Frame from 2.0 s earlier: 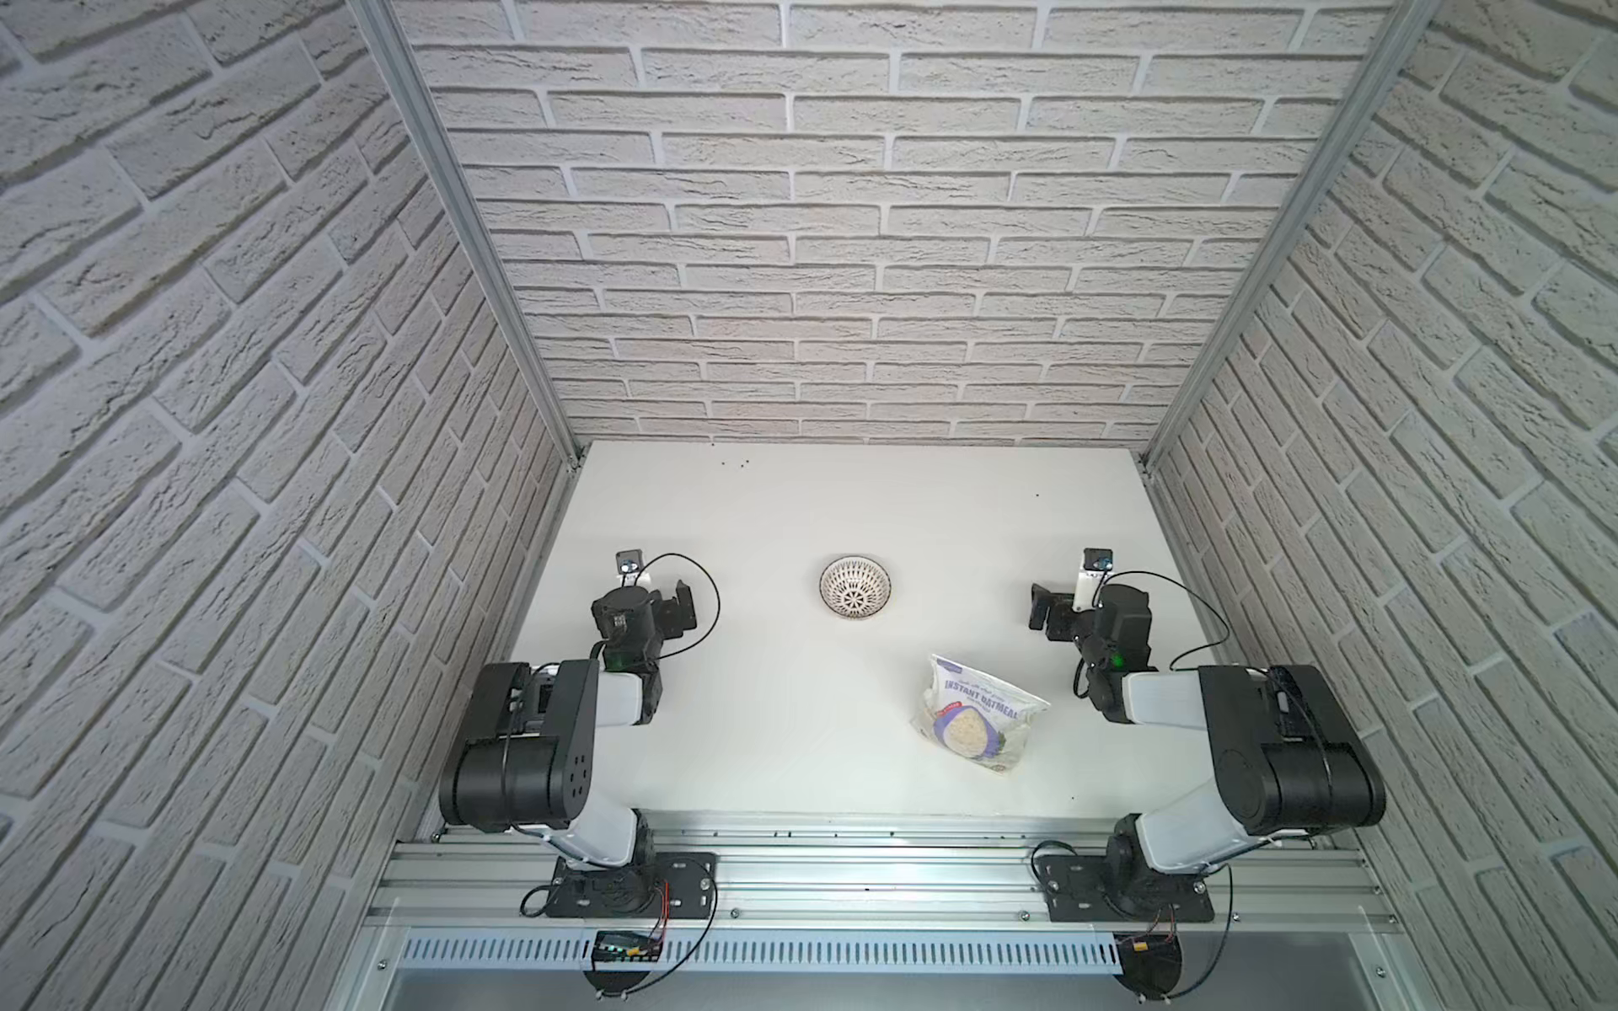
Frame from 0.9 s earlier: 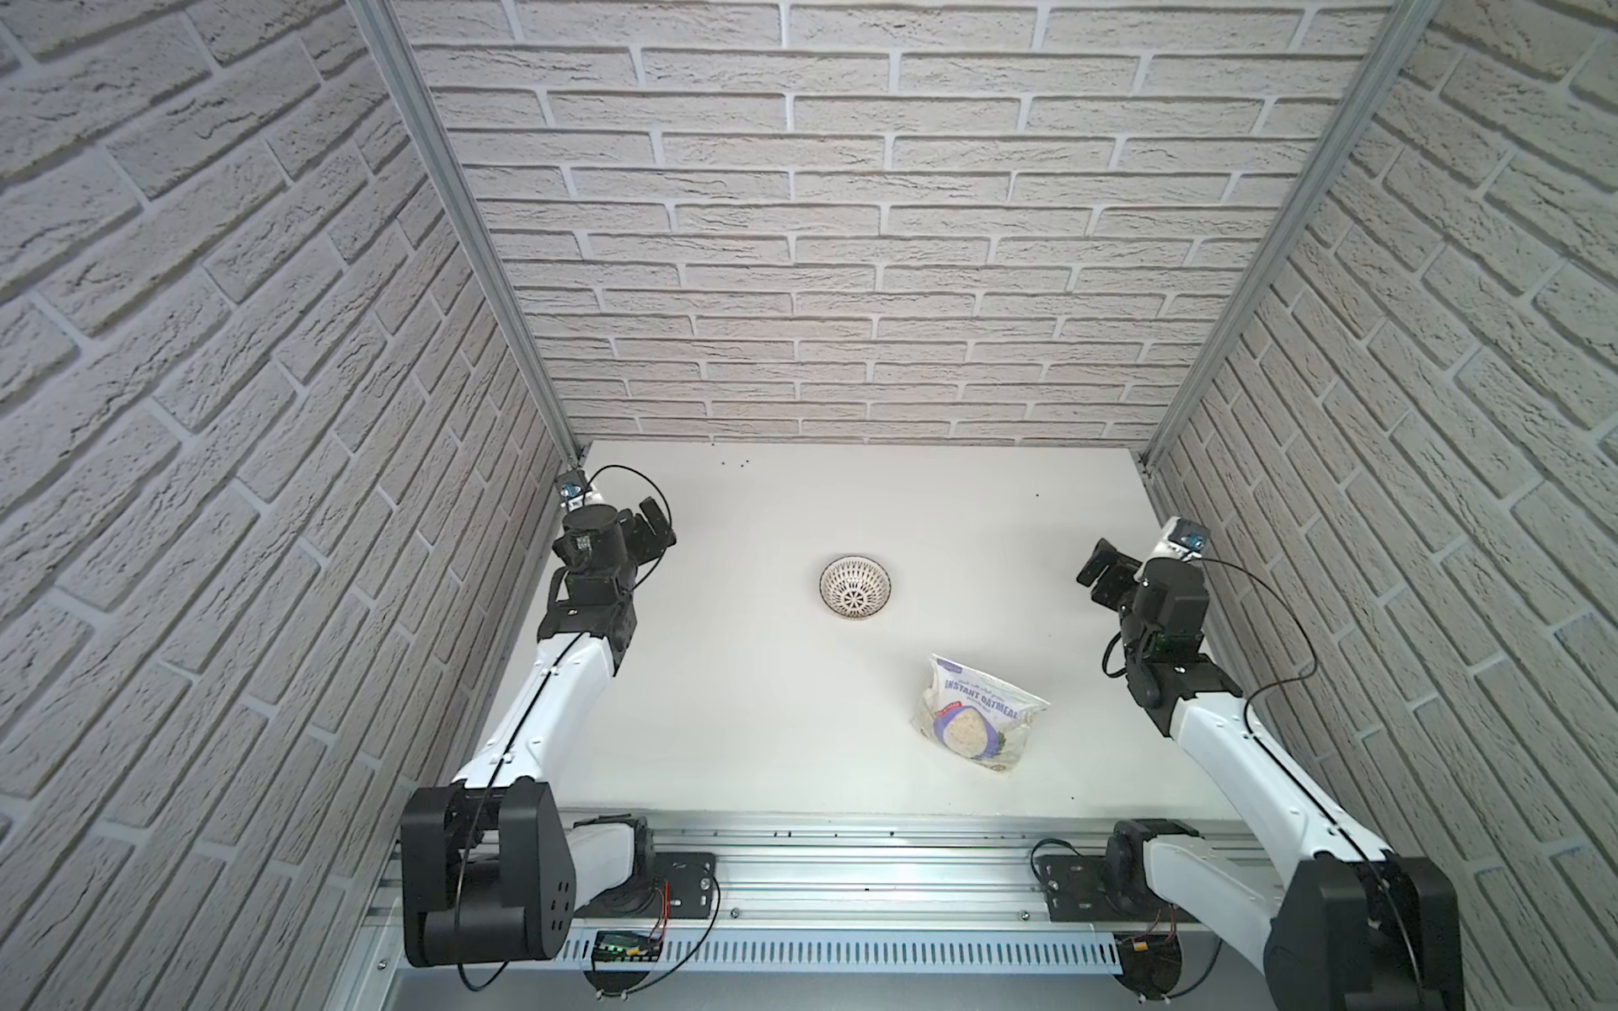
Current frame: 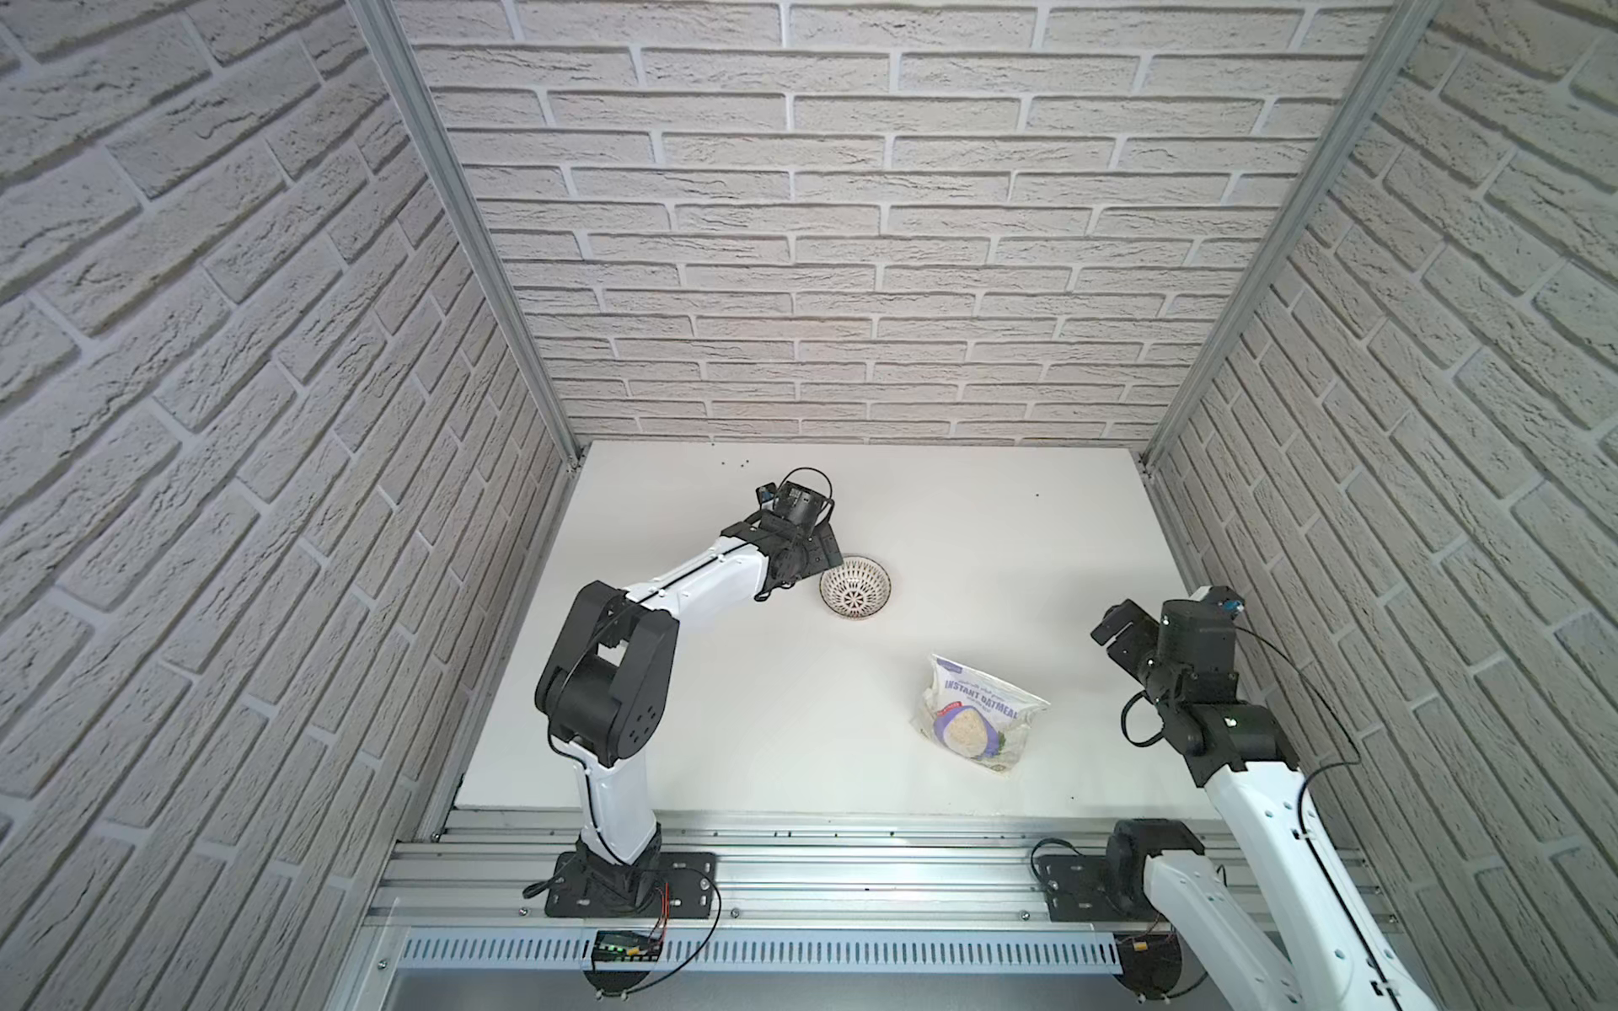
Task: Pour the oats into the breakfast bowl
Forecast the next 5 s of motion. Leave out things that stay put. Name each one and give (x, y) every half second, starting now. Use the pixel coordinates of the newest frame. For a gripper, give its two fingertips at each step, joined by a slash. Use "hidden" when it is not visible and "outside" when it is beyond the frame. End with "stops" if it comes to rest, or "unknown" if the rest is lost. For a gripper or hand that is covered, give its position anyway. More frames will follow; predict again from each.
patterned breakfast bowl: (854, 586) (854, 586) (854, 586) (856, 588) (847, 612) (852, 698) stops
white and purple oats bag: (978, 715) (978, 715) (978, 715) (978, 715) (978, 715) (978, 715) (978, 715) (978, 714) (979, 700) (988, 644) (937, 626)
robot's left gripper: (778, 565)/(828, 544) (802, 591)/(836, 577) (814, 594)/(838, 584) (827, 592)/(831, 591) (818, 618)/(822, 616) (823, 699)/(827, 698) (823, 702)/(833, 700) (799, 665)/(841, 657) (757, 629)/(819, 614) (765, 611)/(826, 593) (773, 588)/(833, 566)
robot's right gripper: (1110, 611)/(1164, 656) (1114, 616)/(1164, 664) (1120, 628)/(1165, 671) (1104, 616)/(1158, 660) (1094, 610)/(1155, 642) (1059, 603)/(1115, 616) (998, 643)/(1049, 631) (967, 692)/(1002, 668) (989, 668)/(991, 667) (989, 607)/(991, 606) (943, 574)/(961, 573)

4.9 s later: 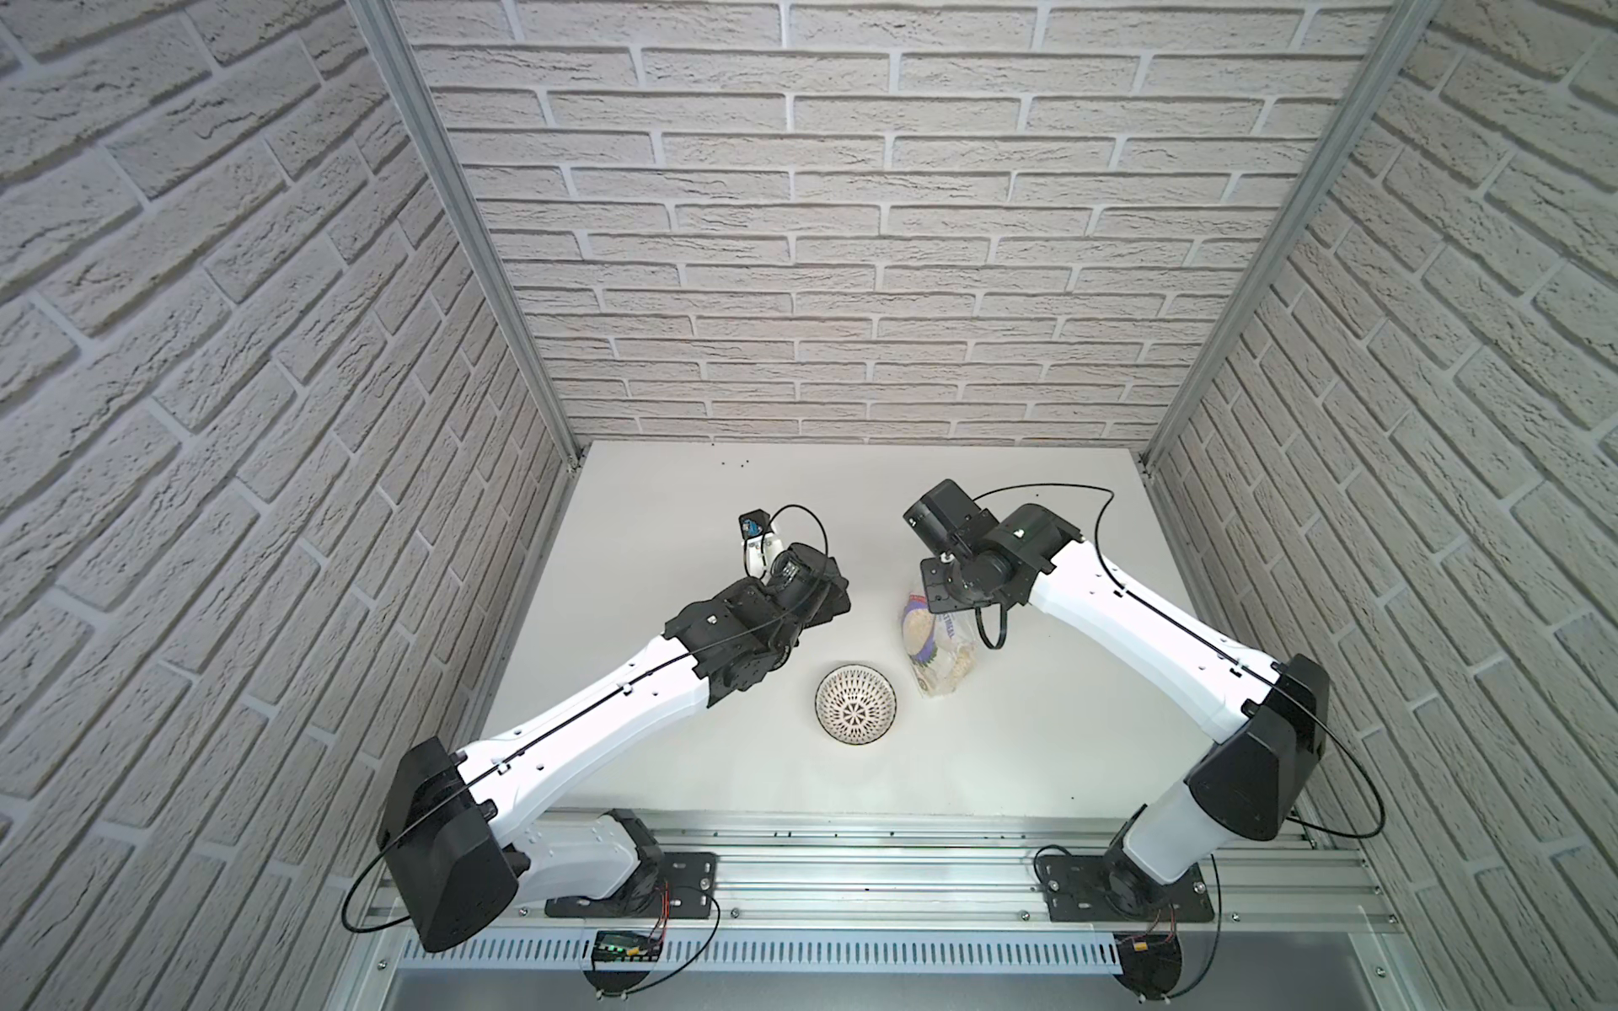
robot's left gripper: (772, 590)/(833, 568) (799, 576)/(849, 558) (865, 570)/(896, 560) (881, 575)/(911, 566) (883, 576)/(913, 567) (885, 575)/(915, 566) (885, 575)/(916, 566) (904, 565)/(933, 558) (937, 561)/(954, 559) (938, 573)/(950, 571) (940, 580)/(946, 579)
robot's right gripper: (951, 586)/(958, 585) (966, 564)/(993, 568) (949, 572)/(966, 579) (954, 584)/(968, 589) stops

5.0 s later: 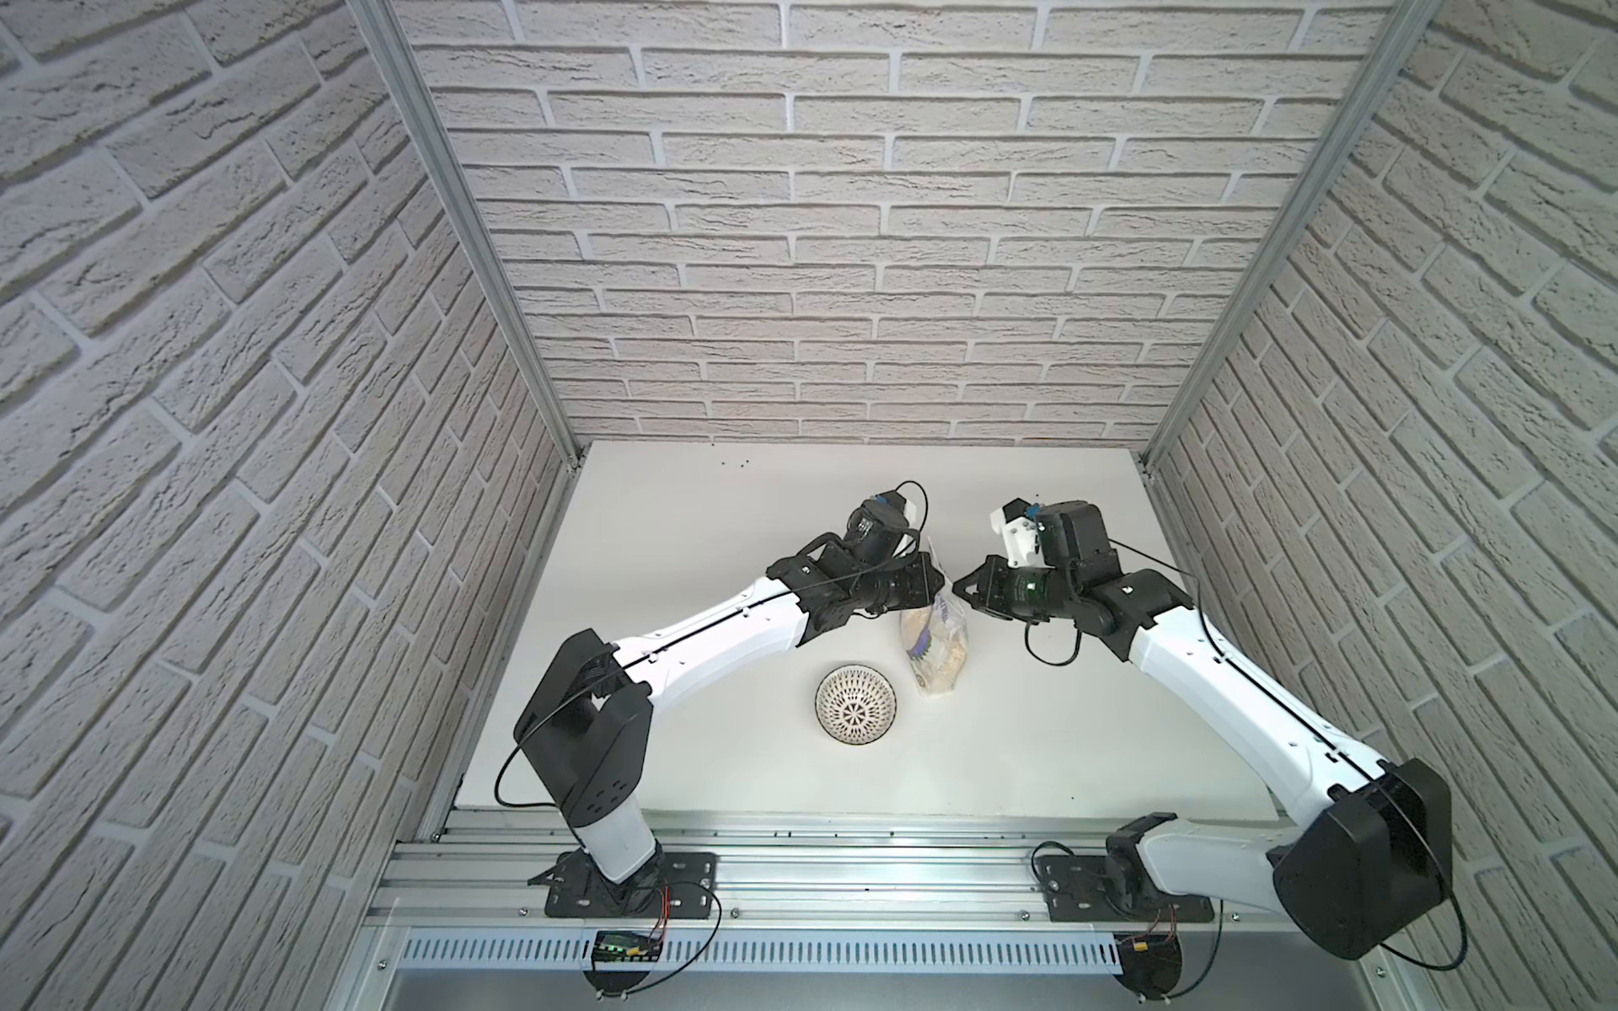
white and purple oats bag: (933, 624) (935, 624) (935, 624) (939, 613) (937, 613) (931, 603) (922, 587) (907, 578) stops
robot's left gripper: (940, 580)/(946, 579) (946, 579)/(946, 579) (942, 578)/(943, 578) (932, 554)/(932, 554) (923, 558)/(942, 554) (933, 549)/(934, 549) (911, 532)/(912, 532) (891, 522)/(891, 522) stops
robot's right gripper: (955, 588)/(957, 588) (948, 589)/(959, 593) (952, 590)/(954, 591) (983, 558)/(985, 559) (957, 558)/(975, 560) (960, 560)/(961, 561) (956, 528)/(958, 528) (945, 516)/(996, 518) (930, 660)/(981, 645) (893, 651)/(941, 636) (877, 612)/(925, 598)

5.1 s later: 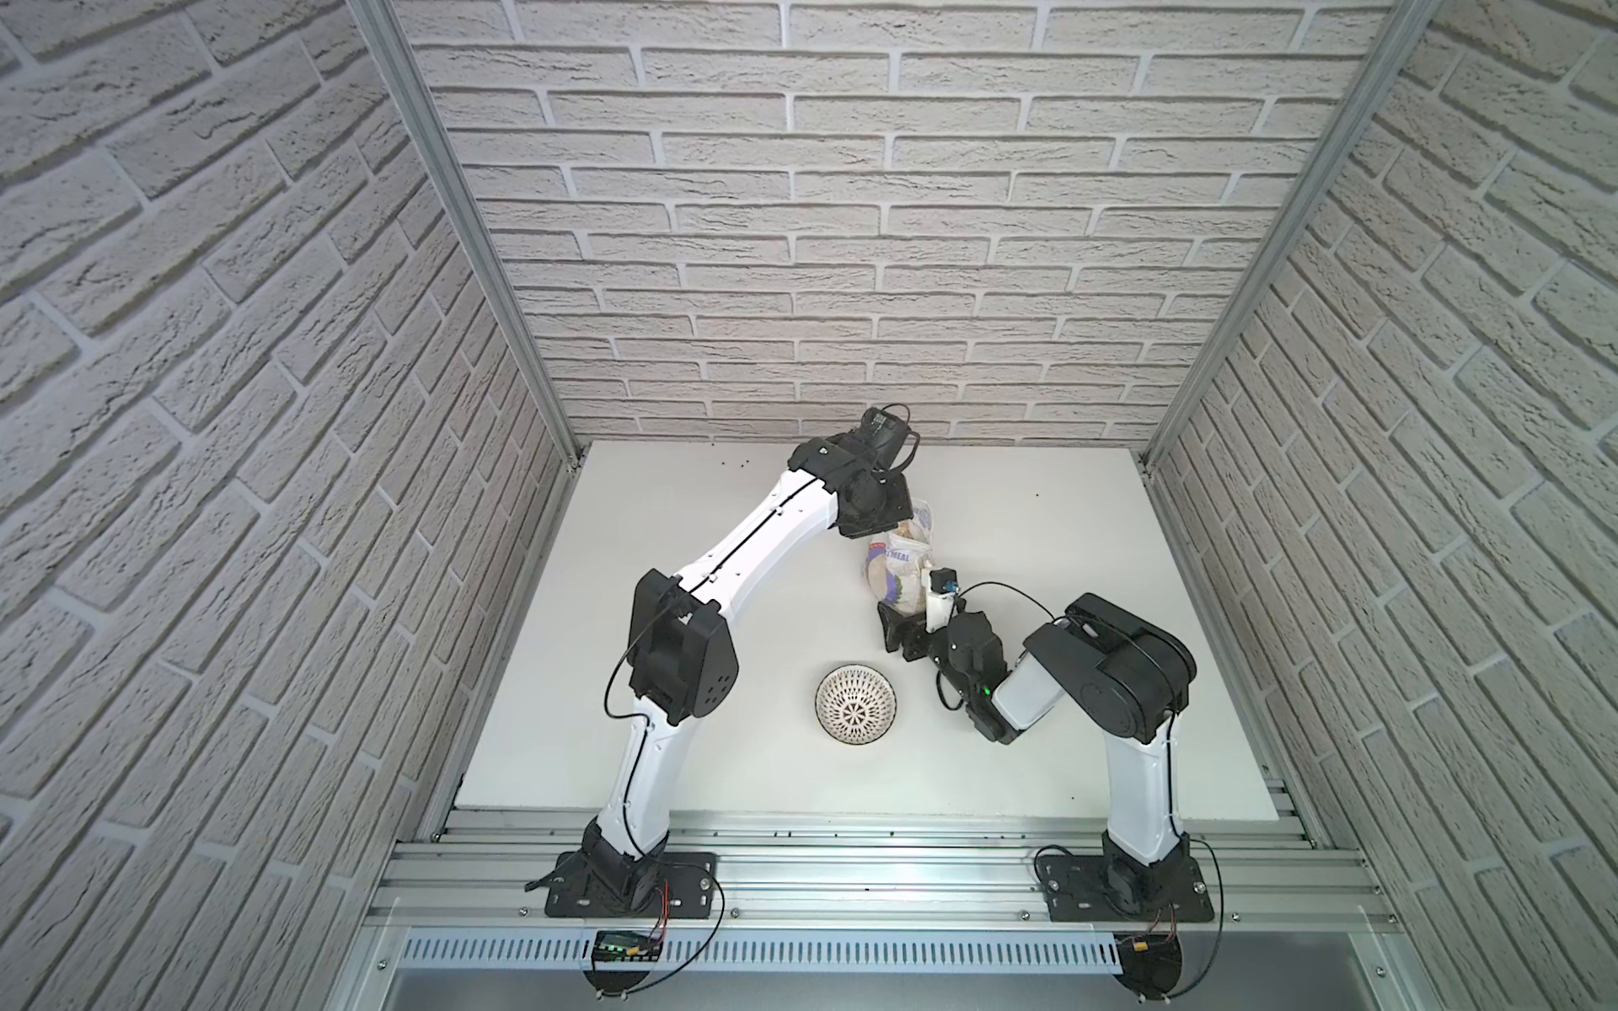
white and purple oats bag: (900, 566) (895, 569) (905, 567) (934, 581) (947, 615) (929, 668) (941, 680) (945, 684) (942, 676) stops
robot's left gripper: (896, 518)/(896, 518) (880, 521)/(880, 521) (857, 504)/(875, 500) (804, 543)/(837, 535) (764, 599)/(806, 583) (770, 641)/(807, 624) (779, 665)/(813, 648) (800, 678)/(832, 661) stops
robot's right gripper: (879, 606)/(923, 594) (898, 600)/(910, 596) (922, 613)/(936, 607) (965, 629)/(979, 621) (1002, 660)/(1015, 647) (991, 692)/(999, 675) (1000, 696)/(1005, 679) (999, 696)/(1002, 678) (991, 684)/(993, 667) (986, 679)/(987, 663) (984, 672)/(985, 657)

